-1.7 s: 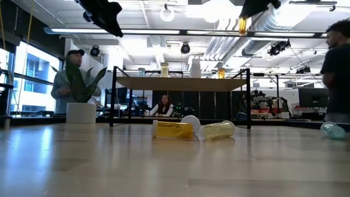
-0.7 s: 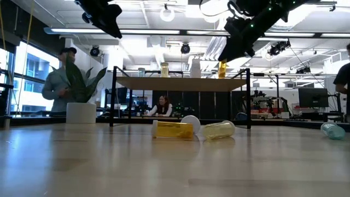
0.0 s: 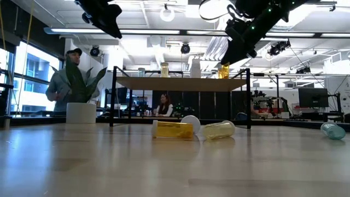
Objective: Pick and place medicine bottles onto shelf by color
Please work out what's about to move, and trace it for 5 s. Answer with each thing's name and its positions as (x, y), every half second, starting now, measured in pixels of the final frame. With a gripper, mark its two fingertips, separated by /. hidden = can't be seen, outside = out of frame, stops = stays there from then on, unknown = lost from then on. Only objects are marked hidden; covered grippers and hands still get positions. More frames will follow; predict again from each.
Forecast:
robot's left gripper: (117, 37)/(121, 38) (117, 37)/(121, 38) (117, 37)/(121, 38) (117, 37)/(121, 38) (117, 37)/(120, 39) (120, 38)/(123, 38) (124, 37)/(126, 37) stops
robot's right gripper: (222, 65)/(224, 66) (220, 67)/(223, 68) (221, 68)/(225, 70) (219, 60)/(224, 62) (220, 40)/(224, 44) (225, 27)/(231, 39) (266, 59)/(282, 67) (317, 55)/(334, 64) (327, 82)/outside (318, 111)/(342, 116) (321, 120)/(347, 123)

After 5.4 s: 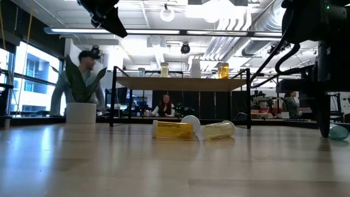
teal pill bottle: (335, 131) (328, 125) (254, 80) (207, 44) (179, 15) (173, 0) hidden hidden (155, 9) stops
robot's left gripper: (124, 37)/(127, 36) (125, 37)/(127, 36) (128, 31)/(128, 27) (128, 29)/(129, 20) (127, 15)/outside (127, 6)/outside outside (134, 2)/outside (145, 20)/outside (154, 24)/outside (153, 17)/outside
robot's right gripper: (327, 139)/outside (328, 132)/(339, 133) (250, 85)/(258, 90) (199, 46)/(204, 53) (176, 14)/(179, 23) outside/(171, 1) outside outside/(162, 4) (157, 10)/(159, 21) (158, 12)/(160, 23) (158, 13)/(160, 24)

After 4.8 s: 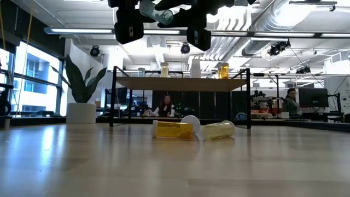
teal pill bottle: (156, 13) (156, 10) (153, 21) (149, 32) (141, 44) (127, 44) (125, 45) (130, 55) (137, 65) (138, 68) (138, 69)
robot's left gripper: (154, 19)/outside (153, 14)/(152, 1) (152, 16)/(152, 2) (148, 33)/(148, 22) (138, 49)/(139, 41) (125, 41)/(125, 38) (123, 41)/(125, 40) (133, 50)/(136, 48) (136, 62)/(139, 61) (135, 66)/(138, 65) (135, 68)/(138, 68)
robot's right gripper: (158, 13)/(160, 24) (158, 13)/(160, 24) (158, 14)/(162, 33) (168, 23)/(172, 41) (169, 25)/(174, 40) (171, 37)/(176, 49) (169, 35)/(173, 46) (173, 30)/(177, 40) (184, 26)/(188, 35) (187, 33)/(191, 42) (188, 34)/(191, 42)

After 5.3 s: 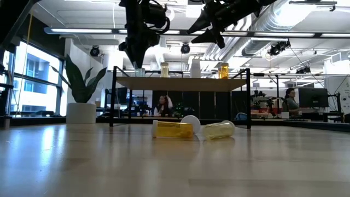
robot's left gripper: (136, 68)/(138, 68) (137, 68)/(141, 68) (139, 64)/(143, 63) (143, 41)/(146, 39) (137, 25)/(140, 21) (140, 28)/(142, 23) (147, 26)/(148, 20) (141, 32)/(143, 26) stops
robot's right gripper: (188, 34)/(192, 43) (188, 34)/(192, 43) (188, 34)/(192, 43) (186, 31)/(189, 40) (185, 26)/(189, 38) (206, 38)/(214, 50) (223, 46)/(236, 55) (207, 55)/(222, 66) (188, 87)/(206, 97) (181, 106)/(200, 115) (180, 116)/(199, 125)

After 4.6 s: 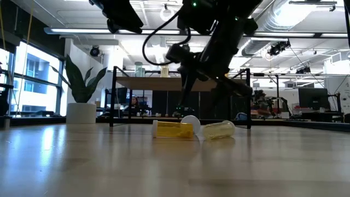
white medicine bottle: (190, 125) (191, 125) (190, 117) (186, 102) (173, 56) (163, 20) hidden hidden hidden hidden hidden
robot's left gripper: (141, 33)/(142, 27) (141, 33)/(142, 27) (139, 36)/(139, 30) (133, 39)/(133, 34) (131, 43)/(133, 37) (137, 32)/(138, 20) (154, 4)/outside outside outside outside (159, 3)/outside
robot's right gripper: (182, 108)/(201, 117) (179, 120)/(198, 130) (184, 127)/(198, 133) (176, 103)/(186, 109) (164, 53)/(171, 61) (154, 15)/(158, 23) outside outside outside outside outside

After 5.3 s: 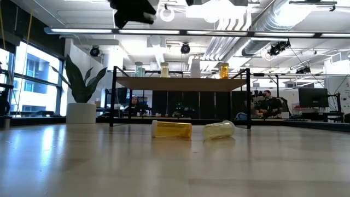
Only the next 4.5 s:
white medicine bottle: hidden (162, 14) (165, 19) (165, 19) (178, 18) (199, 18) (199, 55) (196, 66) stops
robot's left gripper: (153, 22)/(155, 14) (161, 39)/(163, 34) (165, 35)/(168, 29) (166, 34)/(169, 27) (164, 35)/(169, 24) (162, 30)/(167, 18) stops
robot's right gripper: outside (162, 3)/(164, 15) (165, 6)/(166, 17) (165, 8)/(166, 15) (178, 9)/(179, 15) (199, 9)/(200, 13) (196, 47)/(197, 49) (194, 60)/(196, 62) (194, 60)/(197, 62) (193, 64)/(196, 66)

